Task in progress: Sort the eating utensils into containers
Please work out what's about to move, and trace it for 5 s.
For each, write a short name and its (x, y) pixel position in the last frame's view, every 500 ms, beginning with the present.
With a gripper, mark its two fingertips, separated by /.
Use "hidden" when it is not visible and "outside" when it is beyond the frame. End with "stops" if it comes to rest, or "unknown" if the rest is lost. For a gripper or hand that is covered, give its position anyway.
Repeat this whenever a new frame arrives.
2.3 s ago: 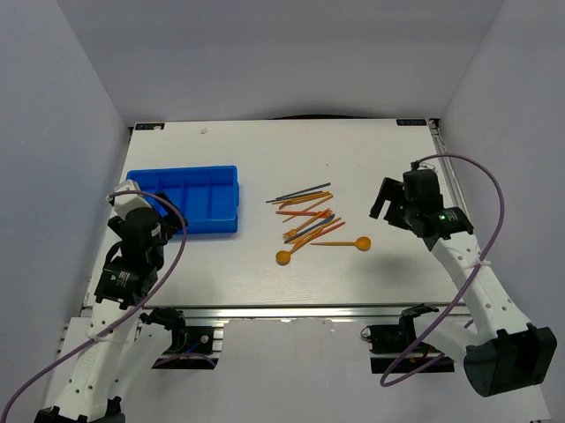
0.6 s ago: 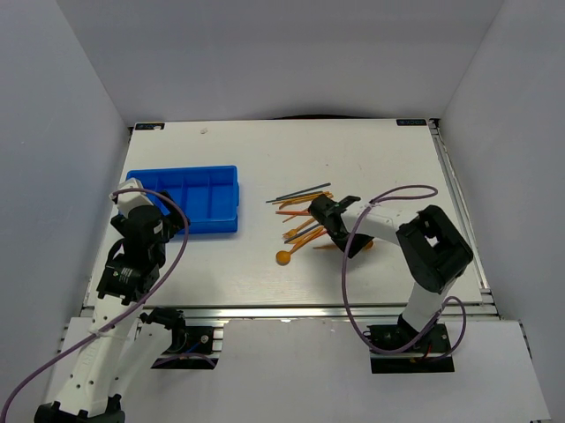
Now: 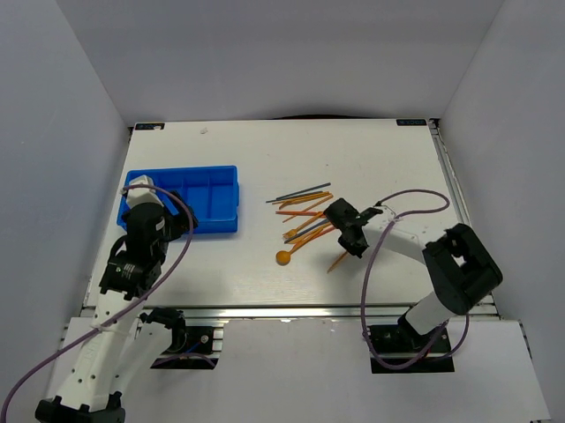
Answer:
orange spoon: (350, 250) (286, 237) (255, 236) (244, 215) (229, 186) (217, 178) (221, 193) (222, 197) stops
robot's left gripper: (162, 220)/(191, 208) (235, 211)/(252, 205) (242, 214)/(251, 210) (247, 210)/(247, 210) (213, 162)/(213, 162) (208, 152)/(208, 152) (214, 165)/(219, 165) (187, 165)/(217, 158) (158, 219)/(189, 209) (165, 219)/(195, 210) (168, 218)/(198, 209)
robot's right gripper: (352, 247)/(352, 247) (278, 232)/(278, 232) (251, 229)/(251, 229) (249, 228)/(253, 226) (286, 213)/(311, 213) (314, 222)/(341, 221) (313, 226)/(340, 224) (298, 235)/(323, 226) (295, 231)/(312, 232) (296, 245)/(303, 247) (295, 245)/(298, 247)

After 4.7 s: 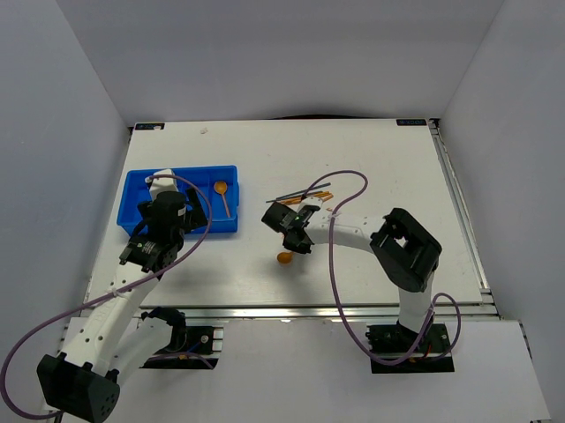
orange spoon: (302, 243) (302, 243) (305, 243) (294, 228) (223, 189) (213, 180) (223, 193) (229, 200) stops
robot's left gripper: (167, 218)/(197, 210) (168, 218)/(198, 209) (168, 218)/(198, 209) (167, 218)/(198, 209) (149, 218)/(179, 205) (149, 220)/(179, 206) (150, 220)/(181, 207) (150, 220)/(181, 207) (156, 220)/(187, 208) stops
robot's right gripper: (296, 246)/(300, 247) (294, 246)/(299, 248) (299, 249)/(300, 249) (296, 237)/(296, 237) (214, 186)/(214, 186) (214, 185)/(215, 185) (225, 194)/(225, 193) (225, 184)/(251, 181) (312, 222)/(328, 228) (326, 222)/(335, 226) (330, 228)/(330, 228)

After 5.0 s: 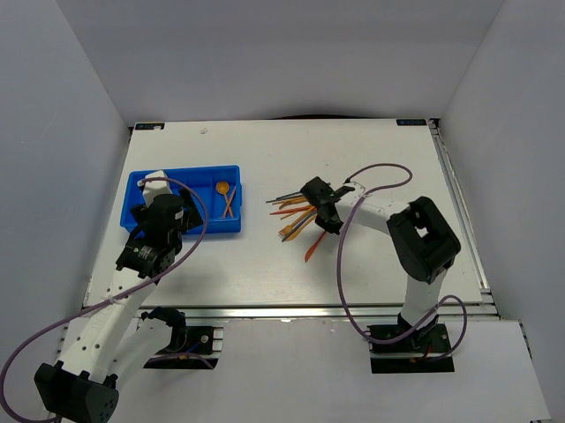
red-orange knife: (320, 237) (279, 227) (231, 192) (223, 202) (213, 203) (194, 189) (196, 183) (199, 199) stops
robot's left gripper: (160, 220)/(190, 209) (198, 212)/(226, 210) (196, 203)/(224, 202) (217, 205)/(236, 205) (224, 201)/(224, 201) (195, 178)/(195, 178) (195, 170)/(195, 170) (192, 184)/(197, 182) (166, 174)/(193, 162) (153, 204)/(183, 193) (162, 207)/(191, 198)
robot's right gripper: (330, 227)/(330, 227) (287, 212)/(287, 212) (224, 166)/(224, 166) (221, 182)/(221, 182) (221, 187)/(240, 189) (298, 181)/(320, 187) (313, 198)/(337, 202) (314, 200)/(337, 203) (311, 204)/(336, 208) (317, 211)/(325, 213) (311, 216)/(315, 217)

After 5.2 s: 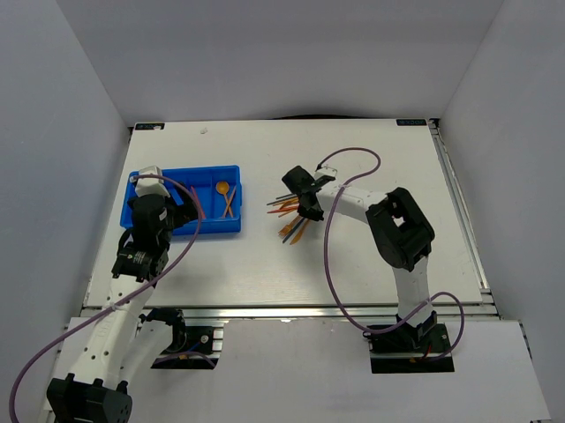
orange knife: (306, 224) (321, 238) (313, 228) (295, 228) (274, 214) (205, 172) (195, 190) (198, 201) stops
robot's left gripper: (163, 207)/(192, 198) (171, 206)/(200, 198) (267, 227)/(285, 230) (294, 231)/(305, 233) (286, 219)/(286, 219) (206, 173)/(206, 173) (197, 191)/(197, 191) (188, 194)/(205, 188) (162, 182)/(191, 171) (158, 214)/(187, 204) (163, 214)/(192, 205)
robot's right gripper: (311, 215)/(314, 216) (323, 228)/(323, 228) (316, 214)/(316, 214) (296, 218)/(296, 218) (291, 212)/(316, 218) (320, 206)/(345, 214) (323, 215)/(350, 220) (322, 215)/(349, 221) (314, 215)/(341, 220) (306, 214)/(318, 217) (302, 211)/(309, 213)

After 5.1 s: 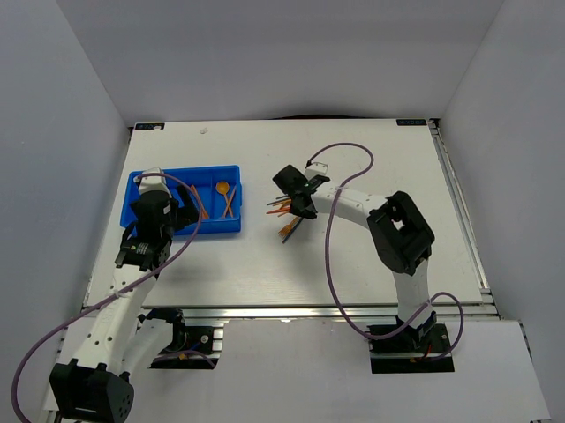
dark blue knife: (300, 223) (300, 223) (300, 223) (302, 223) (314, 234) (330, 251) (326, 253) (319, 252) (302, 246) (274, 247) (240, 216)
robot's left gripper: (163, 214)/(192, 205) (164, 214)/(193, 205) (165, 215)/(194, 205) (165, 215)/(194, 206) (164, 216)/(193, 206) (163, 216)/(192, 206) (163, 216)/(192, 207) (198, 217)/(222, 208) (265, 228)/(283, 223) (272, 229)/(282, 225) (243, 197)/(243, 197)
robot's right gripper: (301, 211)/(308, 213) (303, 214)/(310, 216) (303, 214)/(311, 217) (301, 217)/(307, 219) (319, 233)/(319, 233) (319, 249)/(331, 252) (324, 260)/(326, 261) (321, 265)/(321, 265) (304, 254)/(304, 254) (278, 256)/(278, 256) (283, 245)/(309, 242)

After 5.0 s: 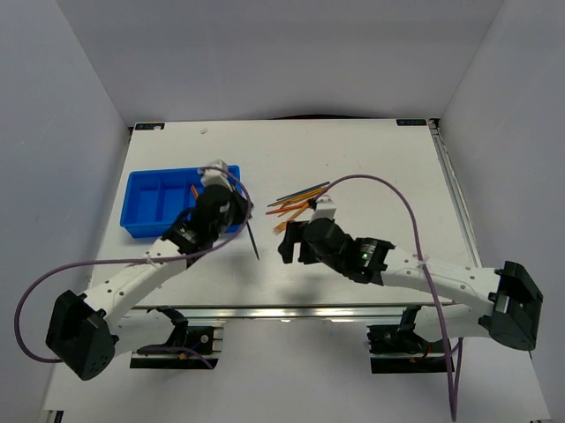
dark blue knife: (248, 227) (209, 185) (200, 194) (199, 200) stops
orange fork: (294, 217) (294, 217) (294, 217) (294, 217) (294, 217) (294, 215) (301, 218) (296, 217) (199, 167) (171, 191) (171, 197)
robot's left gripper: (250, 203)/(250, 203) (196, 168)/(196, 168) (186, 168)/(187, 168) (177, 175)/(192, 171) (260, 176)/(282, 180) (293, 209)/(303, 214) (300, 215)/(304, 217) (298, 217)/(298, 217) (186, 160)/(186, 160) (167, 192)/(167, 192) (163, 199)/(179, 192)
robot's right gripper: (279, 247)/(305, 244) (309, 240)/(336, 239) (313, 245)/(340, 243) (312, 245)/(340, 244) (325, 244)/(354, 246) (332, 248)/(360, 249) (331, 250)/(360, 251) (331, 250)/(359, 250) (330, 251)/(359, 250) (333, 251)/(361, 249) (328, 253)/(356, 250)

